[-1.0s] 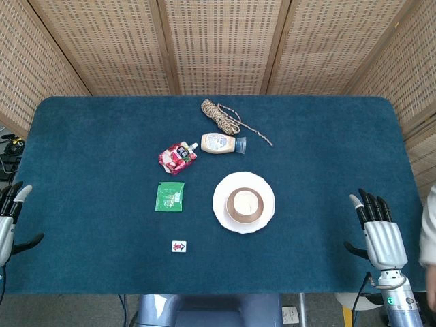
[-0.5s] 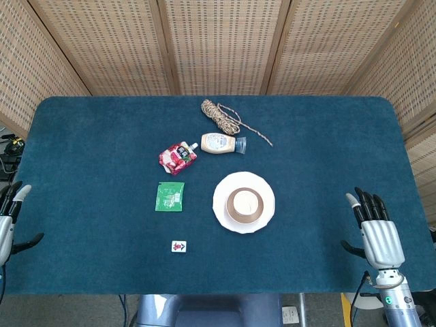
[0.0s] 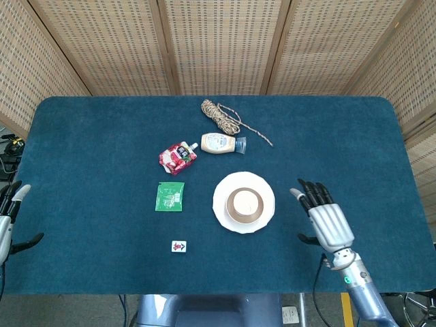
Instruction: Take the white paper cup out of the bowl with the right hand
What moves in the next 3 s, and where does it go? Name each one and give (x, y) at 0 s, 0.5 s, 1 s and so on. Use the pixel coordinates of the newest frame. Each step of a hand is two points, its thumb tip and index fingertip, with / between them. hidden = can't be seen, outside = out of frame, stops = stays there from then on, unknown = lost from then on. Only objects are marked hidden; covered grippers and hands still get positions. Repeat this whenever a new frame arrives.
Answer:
white paper cup: (245, 202) (245, 202) (245, 202) (245, 203) (260, 187) (302, 178) (309, 185)
right robot hand: (298, 236)/(291, 189) (255, 225)/(243, 184) (247, 220)/(240, 186) (246, 215)/(240, 185) (260, 199)/(257, 167) (303, 190)/(304, 156) (311, 197)/(312, 159)

